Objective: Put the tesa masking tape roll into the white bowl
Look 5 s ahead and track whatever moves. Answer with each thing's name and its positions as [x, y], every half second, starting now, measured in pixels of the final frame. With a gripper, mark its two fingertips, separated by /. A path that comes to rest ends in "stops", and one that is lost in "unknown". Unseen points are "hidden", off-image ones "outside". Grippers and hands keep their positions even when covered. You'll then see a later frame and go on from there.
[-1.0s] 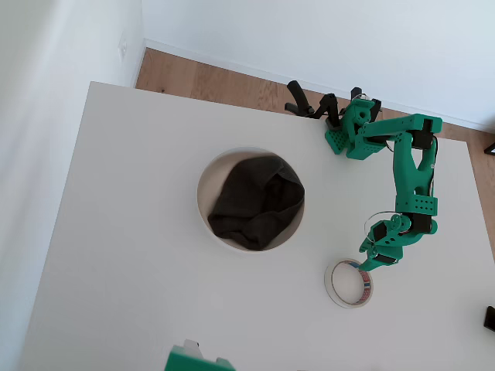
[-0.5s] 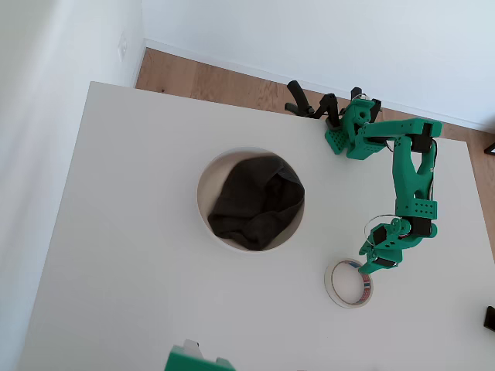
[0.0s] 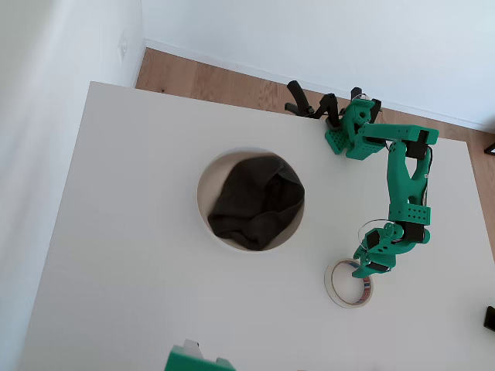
white masking tape roll: [349, 283] [349, 283] [353, 281] [357, 280] [341, 264] [291, 225] [257, 200] [241, 200] [234, 206] [227, 213] [227, 213]
gripper: [353, 262]/[351, 277] [350, 260]/[349, 267] [352, 263]/[351, 265] [361, 263]/[361, 266] [343, 248]/[342, 251] [298, 218]/[296, 219] [269, 194]/[267, 195] [254, 194]/[252, 195] [248, 199]/[246, 200] [246, 202]/[234, 207] [246, 203]/[241, 204]

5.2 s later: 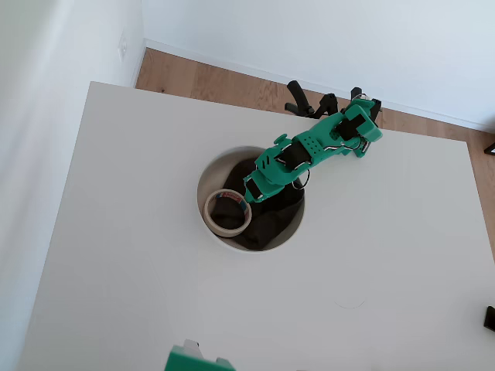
gripper: [247, 203]/[247, 203] [271, 215]/[271, 215] [342, 237]/[342, 237] [407, 231]/[407, 231] [401, 193]/[401, 193] [381, 191]/[381, 191] [368, 189]/[368, 189] [362, 189]/[362, 189] stops

